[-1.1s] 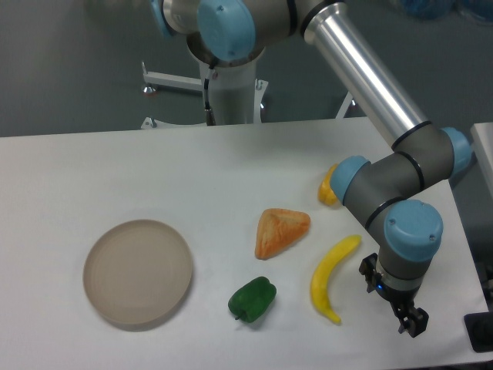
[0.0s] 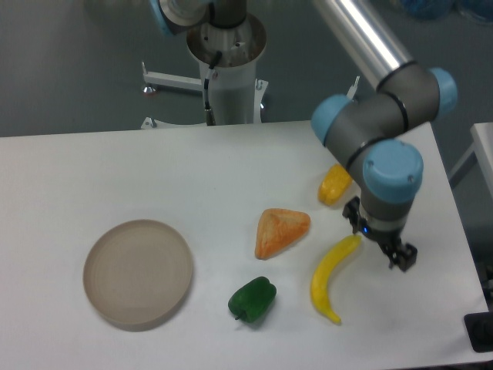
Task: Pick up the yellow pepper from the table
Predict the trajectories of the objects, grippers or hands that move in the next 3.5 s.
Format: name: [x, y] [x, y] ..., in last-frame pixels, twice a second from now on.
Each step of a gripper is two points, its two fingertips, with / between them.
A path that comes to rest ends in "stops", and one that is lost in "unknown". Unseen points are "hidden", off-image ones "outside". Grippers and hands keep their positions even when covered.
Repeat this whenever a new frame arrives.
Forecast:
yellow pepper: [335, 184] [335, 184] [335, 184] [335, 184] [335, 184] [335, 185] [338, 187] [347, 204]
gripper: [393, 262]/[359, 231] [374, 214]/[343, 185] [367, 196]/[341, 166] [360, 188]/[331, 162] [358, 194]/[329, 168] [355, 191]/[326, 167] [349, 184]/[338, 175] [360, 203]/[347, 194]

